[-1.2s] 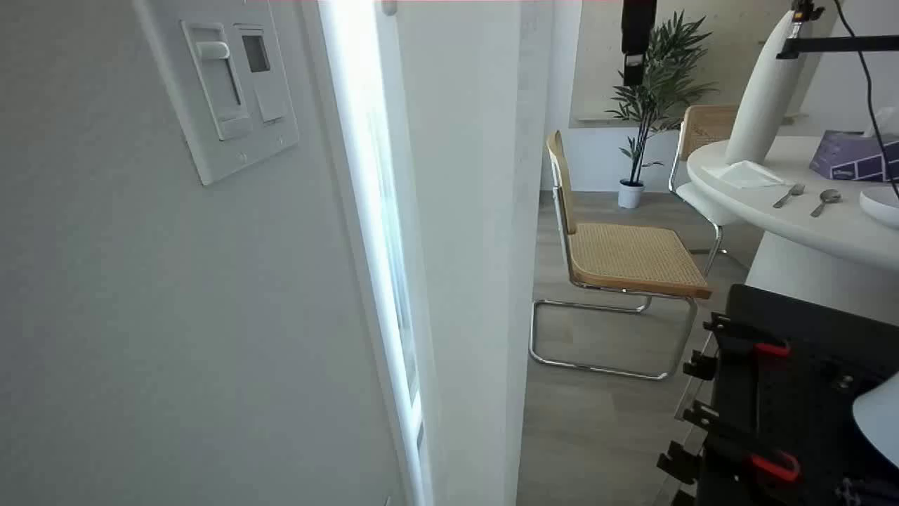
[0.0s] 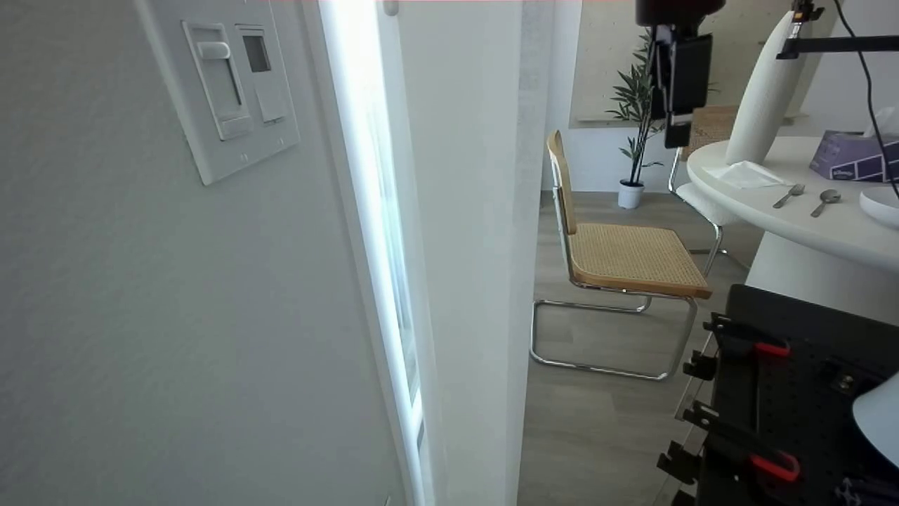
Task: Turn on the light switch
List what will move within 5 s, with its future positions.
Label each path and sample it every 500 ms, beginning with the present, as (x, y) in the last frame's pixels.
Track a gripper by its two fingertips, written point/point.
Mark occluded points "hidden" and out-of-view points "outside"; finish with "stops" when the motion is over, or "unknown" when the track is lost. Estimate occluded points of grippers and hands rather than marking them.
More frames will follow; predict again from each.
gripper: (658, 119)/(675, 146) (661, 150)/(698, 183) (621, 147)/(667, 201) (595, 129)/(640, 192) (565, 106)/(604, 166) (533, 76)/(561, 130) (528, 79)/(552, 132) (524, 80)/(548, 137) (441, 23)/(444, 84) (367, 64)/(359, 97) (313, 91)/(313, 91)

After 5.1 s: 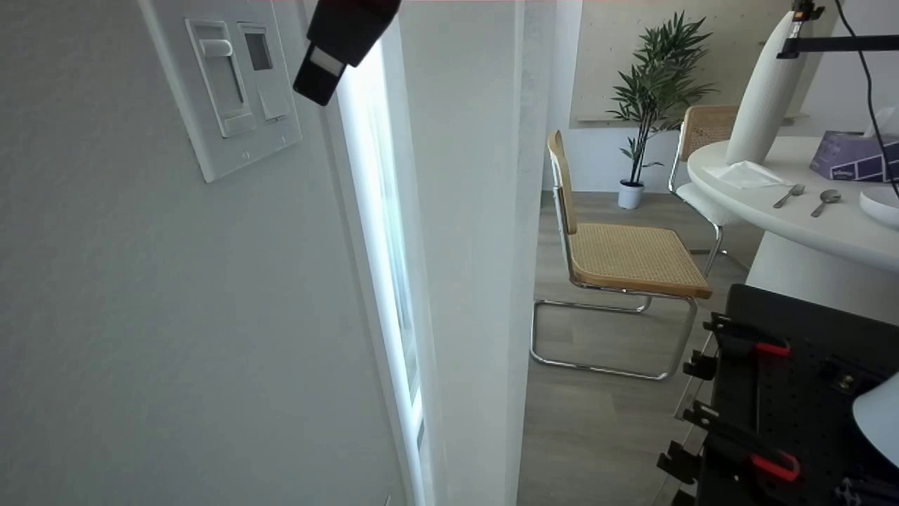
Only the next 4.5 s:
gripper: (307, 91)/(307, 92) (272, 104)/(272, 104) (258, 117)/(258, 118) (259, 118)/(258, 119) (258, 119)/(258, 119) (306, 195)/(306, 196) (474, 144)/(474, 150) outside outside unknown

